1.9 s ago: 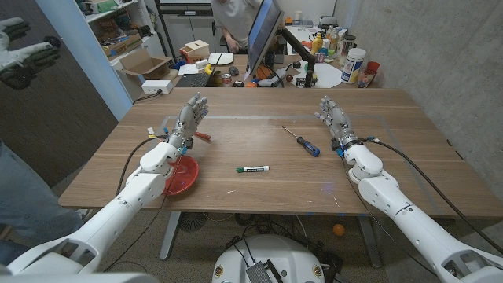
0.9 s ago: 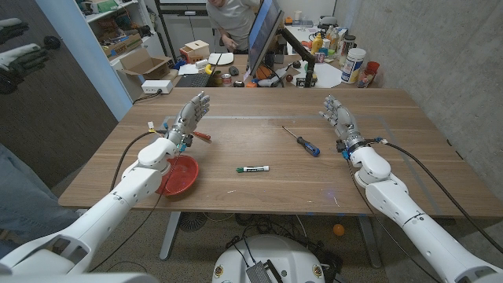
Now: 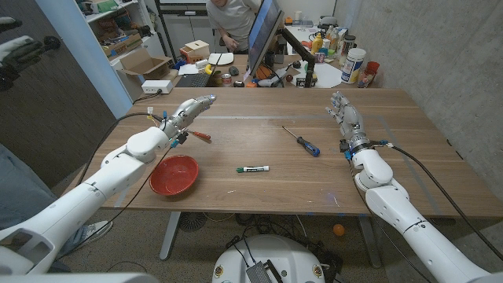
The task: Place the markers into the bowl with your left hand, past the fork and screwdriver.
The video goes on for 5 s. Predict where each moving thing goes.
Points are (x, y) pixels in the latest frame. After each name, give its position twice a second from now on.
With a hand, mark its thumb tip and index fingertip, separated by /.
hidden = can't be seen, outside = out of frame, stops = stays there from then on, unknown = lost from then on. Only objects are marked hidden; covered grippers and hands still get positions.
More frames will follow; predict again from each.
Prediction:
left robot hand: (209, 107)/(214, 96) (214, 105)/(222, 96) (229, 107)/(229, 97) (233, 116)/(234, 105) (234, 123)/(238, 113) (236, 132)/(240, 122) (240, 139)/(244, 127) (246, 146)/(250, 132) (250, 153)/(253, 138) (253, 159)/(255, 144) (256, 166)/(257, 150)
right robot hand: (326, 108)/(337, 92) (332, 106)/(344, 89) (333, 104)/(347, 87) (331, 101)/(346, 85) (328, 101)/(343, 84) (327, 101)/(341, 85) stops

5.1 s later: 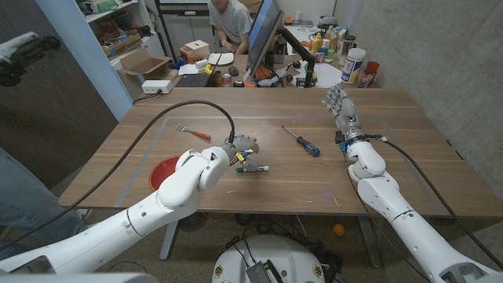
left robot hand: (256, 167)/(257, 152) (257, 169)/(258, 153) (257, 171)/(259, 155) (258, 173)/(259, 158) (258, 176)/(260, 160) (259, 178)/(260, 161) (258, 177)/(260, 161) (256, 175)/(258, 160) (254, 174)/(257, 159) (253, 172)/(256, 158) (253, 170)/(257, 157)
right robot hand: (322, 101)/(337, 85) (322, 103)/(337, 86) (322, 104)/(338, 87) (324, 106)/(339, 90) (325, 109)/(341, 92) (325, 110)/(341, 94) (324, 111)/(340, 96) (323, 112)/(339, 97) stops

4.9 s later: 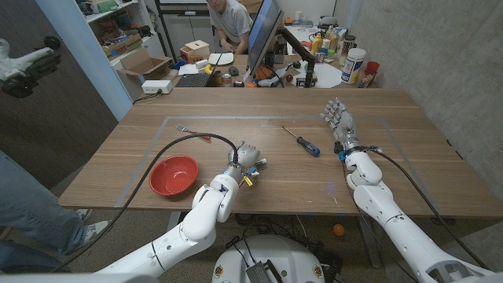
green and white marker: (251, 166) (251, 163) (251, 159) (249, 157) (241, 158) (233, 159) (224, 161) (213, 162) (199, 161) (188, 159) (186, 161)
left robot hand: (253, 171)/(257, 157) (253, 167)/(256, 155) (252, 164)/(254, 152) (250, 161)/(251, 151) (243, 161)/(243, 153) (235, 161)/(234, 155) (225, 162)/(224, 157) (214, 163)/(213, 158) (201, 163)/(201, 157) (190, 161)/(191, 155) (188, 164)/(190, 157)

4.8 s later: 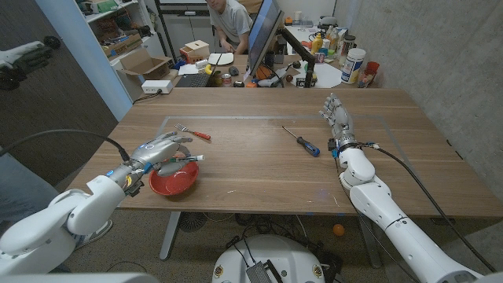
green and white marker: (186, 159) (188, 164) (185, 167) (182, 166) (181, 166) (183, 168) (185, 169) (182, 175) (177, 178) stops
left robot hand: (188, 161)/(189, 155) (188, 167)/(191, 160) (184, 169)/(187, 162) (181, 169)/(184, 162) (181, 169)/(183, 161) (184, 170)/(185, 162) (186, 171)/(187, 164) (190, 171)/(189, 162) (192, 171)/(189, 160) (193, 162)/(191, 154) (193, 144)/(192, 138)

